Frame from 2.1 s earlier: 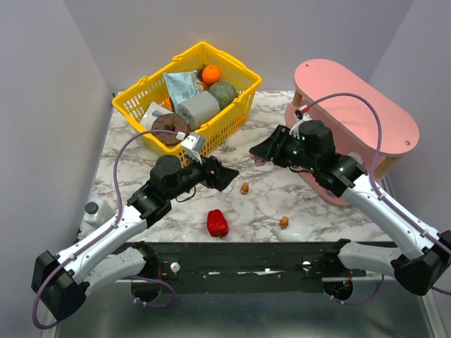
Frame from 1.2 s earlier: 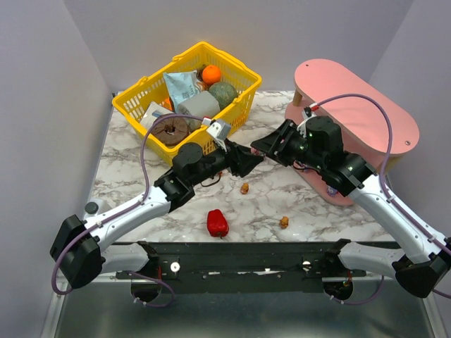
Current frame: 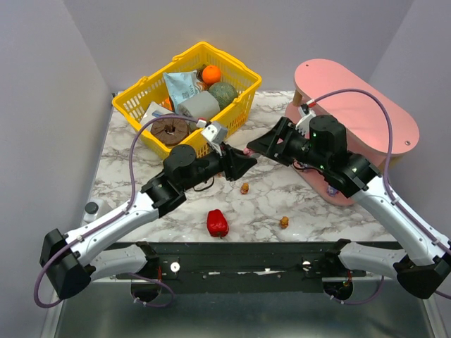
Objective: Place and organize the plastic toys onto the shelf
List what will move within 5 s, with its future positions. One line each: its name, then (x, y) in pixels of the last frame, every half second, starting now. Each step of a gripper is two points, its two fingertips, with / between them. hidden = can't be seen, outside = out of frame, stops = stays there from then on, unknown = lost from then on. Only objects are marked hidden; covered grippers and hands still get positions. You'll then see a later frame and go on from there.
pink toy figurine: (251, 153) (249, 163) (249, 174) (249, 179) (249, 179) (248, 178) (246, 174) (245, 165) hidden hidden hidden
robot's left gripper: (249, 153)/(256, 159) (246, 165)/(251, 172) (247, 178)/(250, 187) (248, 181)/(250, 190) (249, 181)/(252, 190) (249, 182)/(251, 191) (246, 176)/(251, 192) (232, 168)/(243, 191) (224, 170)/(238, 191) stops
robot's right gripper: (250, 144)/(262, 151) (245, 146)/(254, 140) (255, 181)/(255, 162) (255, 187)/(255, 170) (249, 188)/(248, 173) (248, 187)/(247, 177) (245, 179)/(247, 170) (250, 158)/(255, 150) (279, 131)/(289, 126) (288, 126)/(297, 120) (288, 127)/(298, 121)

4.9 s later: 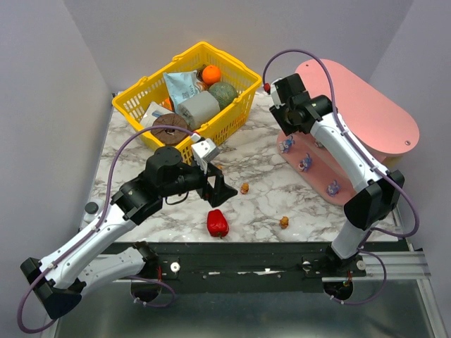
robot's right gripper: (288, 128)/(297, 122) (290, 124)/(299, 118) (290, 123)/(300, 116) (295, 121)/(304, 115) (289, 121)/(299, 115) (288, 121)/(299, 115) (287, 121)/(300, 115) (290, 120)/(303, 114) stops

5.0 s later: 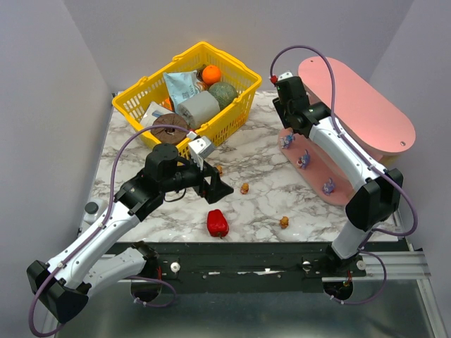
robot's right gripper: (292, 118)/(305, 112) (293, 114)/(307, 109) (291, 111)/(296, 110) (287, 113)/(288, 113) (288, 115)/(288, 115) (290, 115)/(290, 115) (293, 114)/(293, 114) (294, 115)/(294, 115) (293, 118)/(293, 118) (294, 116)/(294, 116) (277, 123)/(285, 119)

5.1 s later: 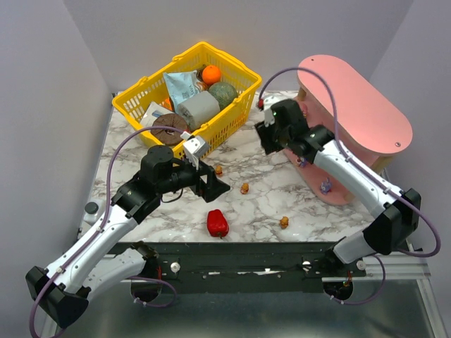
orange bear figurine: (245, 189) (245, 189) hidden hidden hidden hidden hidden hidden hidden (340, 98) hidden
robot's left gripper: (215, 170)/(230, 186) (208, 164)/(225, 179) (207, 163)/(225, 178) (207, 163)/(225, 178) (208, 162)/(226, 176) stops
robot's right gripper: (262, 146)/(273, 139) (241, 192)/(252, 180) (240, 194)/(247, 186) (244, 186)/(246, 185) (281, 115)/(284, 113) (331, 98)/(336, 95) (335, 107)/(340, 104) (335, 107)/(340, 105) (335, 106)/(340, 104) (337, 104)/(344, 101) (333, 100)/(343, 98)

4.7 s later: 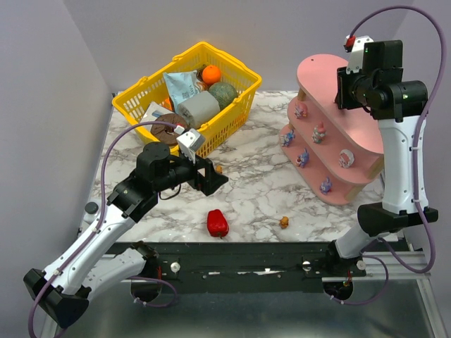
robot's right gripper: (337, 100)/(346, 98) (331, 102)/(343, 100) (332, 101)/(347, 99) (335, 102)/(350, 101) (339, 105)/(353, 103) (332, 108)/(344, 107) (276, 179)/(285, 172) (273, 211)/(285, 202) (275, 218)/(289, 213) (275, 220)/(287, 217) (280, 219)/(285, 219)

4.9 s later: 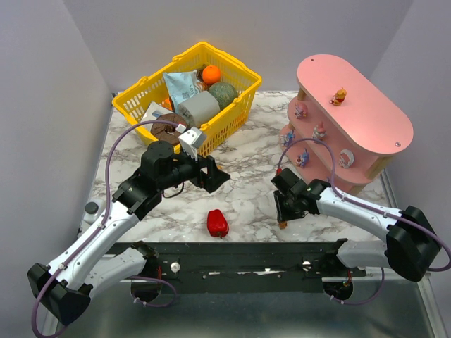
orange bear figurine: (283, 223) (281, 198) (297, 165) (332, 139) (359, 130) (365, 131) (368, 131) (368, 130) (366, 129) hidden hidden
robot's left gripper: (212, 162)/(230, 175) (212, 162)/(230, 175) (212, 162)/(230, 174) (213, 161)/(231, 174) (213, 163)/(230, 176) (212, 166)/(229, 178) (212, 166)/(229, 179) (211, 167)/(228, 180) (210, 167)/(227, 179) (209, 166)/(226, 179) (199, 158)/(220, 168)
robot's right gripper: (279, 219)/(286, 218) (281, 208)/(286, 208) (299, 148)/(306, 148) (342, 125)/(349, 126) (360, 126)/(367, 128) (368, 127)/(375, 130) (369, 126)/(378, 131) (364, 127)/(374, 133) (358, 126)/(380, 137) (360, 111)/(385, 122) (285, 114)/(308, 107)

